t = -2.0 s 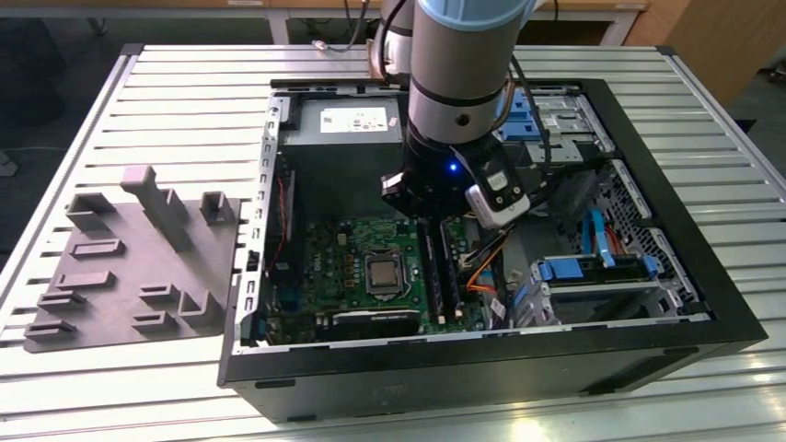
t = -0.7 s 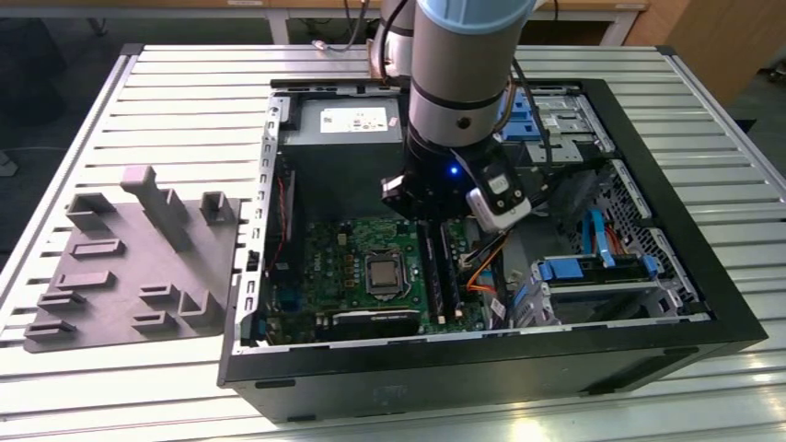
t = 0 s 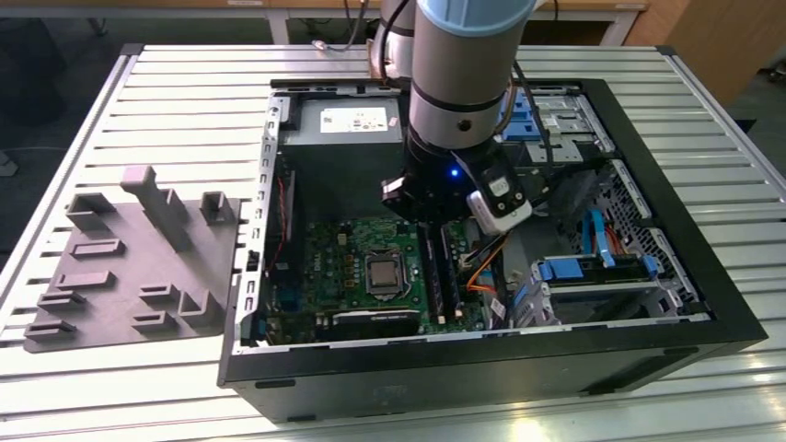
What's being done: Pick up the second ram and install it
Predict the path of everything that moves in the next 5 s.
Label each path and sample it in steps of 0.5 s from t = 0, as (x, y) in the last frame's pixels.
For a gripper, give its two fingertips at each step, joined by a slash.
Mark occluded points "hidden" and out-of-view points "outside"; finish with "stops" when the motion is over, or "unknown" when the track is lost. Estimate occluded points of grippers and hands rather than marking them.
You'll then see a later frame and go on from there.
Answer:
gripper: (435, 237)/(434, 237) (435, 239)/(435, 239) (436, 242)/(435, 242) (436, 245)/(436, 245) (436, 247)/(436, 247) (437, 248)/(436, 248) (437, 249)/(436, 249) (437, 250)/(437, 250) stops

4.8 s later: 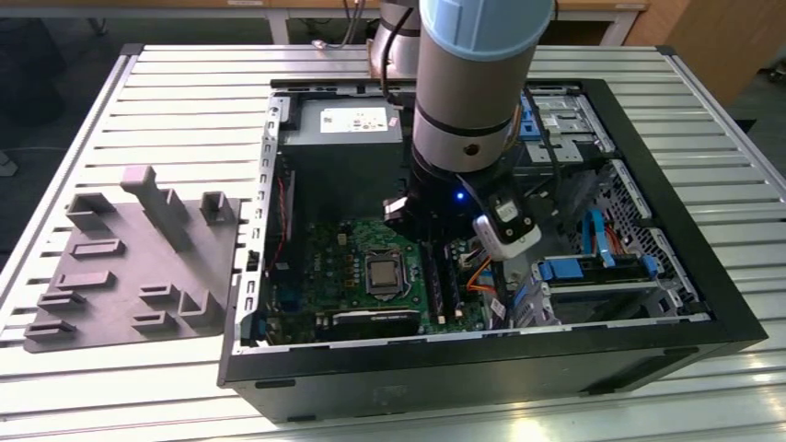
gripper: (438, 255)/(437, 255) (438, 258)/(438, 258) (439, 261)/(438, 261) (439, 264)/(439, 264) (440, 267)/(439, 267) (440, 270)/(440, 270) (441, 272)/(440, 272) (441, 275)/(441, 275) (442, 278)/(441, 278) stops

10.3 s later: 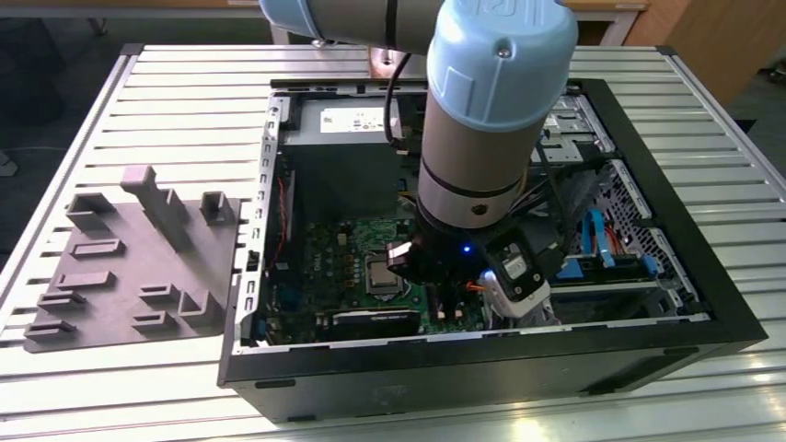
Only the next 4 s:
gripper: (442, 294)/(442, 294) (442, 293)/(442, 293) (443, 290)/(442, 290) (444, 287)/(444, 287) (444, 286)/(444, 286) (444, 283)/(443, 283) (442, 275)/(442, 275) (441, 268)/(441, 268) (440, 262)/(440, 262)

